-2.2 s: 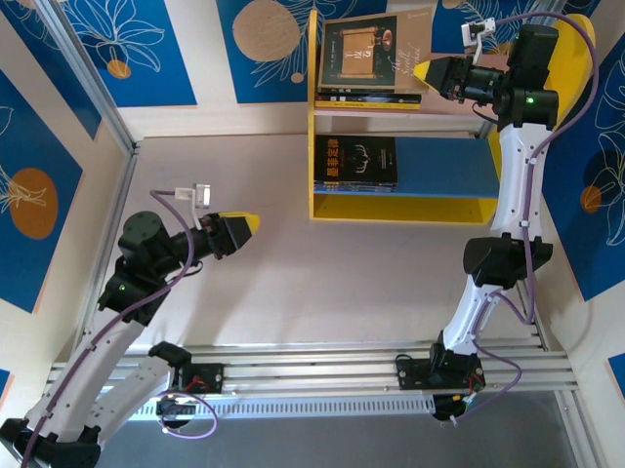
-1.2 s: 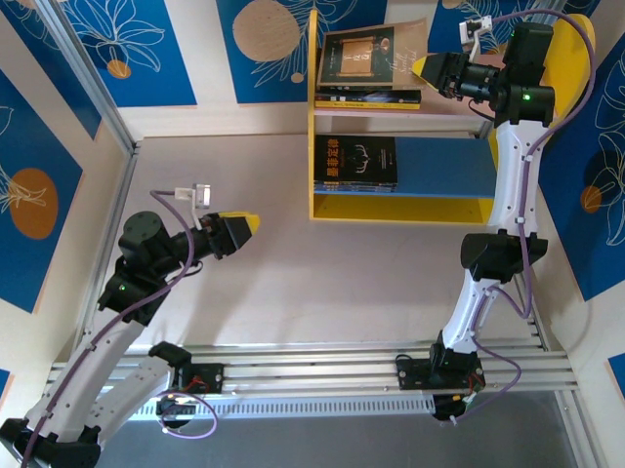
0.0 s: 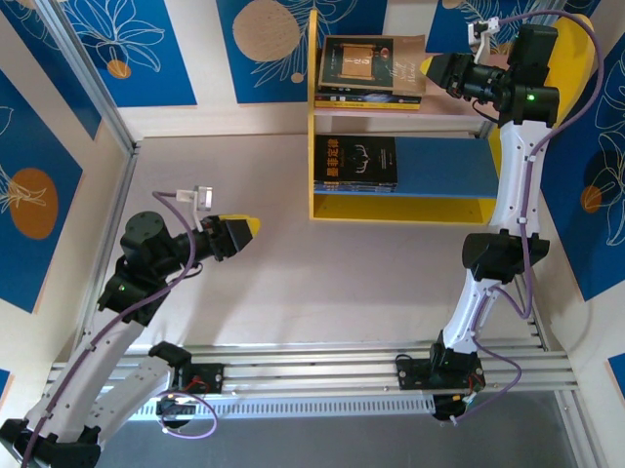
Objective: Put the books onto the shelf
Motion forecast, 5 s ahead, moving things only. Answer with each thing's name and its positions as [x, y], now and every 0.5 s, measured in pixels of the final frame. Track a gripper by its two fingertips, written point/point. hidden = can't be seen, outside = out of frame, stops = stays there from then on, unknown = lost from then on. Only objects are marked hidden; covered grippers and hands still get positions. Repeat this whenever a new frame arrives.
robot's right gripper: [420, 67]/[425, 70] [416, 70]/[420, 72] stops

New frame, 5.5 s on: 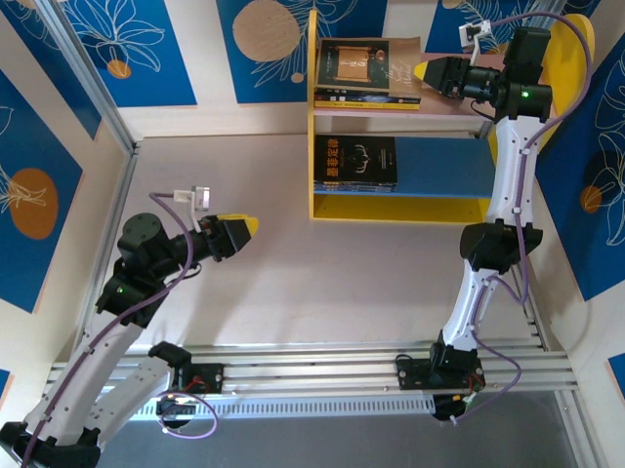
robot's left gripper: [250, 218]/[257, 221] [250, 218]/[257, 221] [250, 218]/[258, 221] [249, 217]/[257, 221] [244, 214]/[255, 217] [237, 199]/[257, 202] [222, 196]/[253, 197] [178, 219]/[219, 216] [153, 239]/[193, 233] [157, 250]/[191, 241] [179, 230]/[212, 229]
robot's right gripper: [413, 71]/[418, 74] [413, 68]/[417, 72] [412, 66]/[418, 70] [415, 63]/[425, 70] [422, 71]/[435, 77] [400, 154]/[424, 152] [398, 193]/[432, 192] [409, 214]/[446, 217] stops

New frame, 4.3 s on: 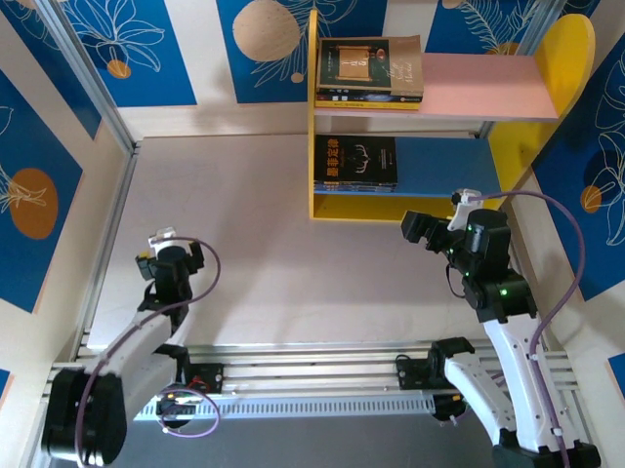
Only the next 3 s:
robot's left gripper: [150, 252]/[186, 242] [170, 233]/[204, 228] [181, 224]/[214, 224] stops
robot's right gripper: [411, 213]/[447, 219] [409, 212]/[445, 217] [401, 217]/[437, 217] [404, 220]/[438, 219] [395, 226]/[425, 224] [393, 215]/[422, 213] [392, 216]/[422, 214]

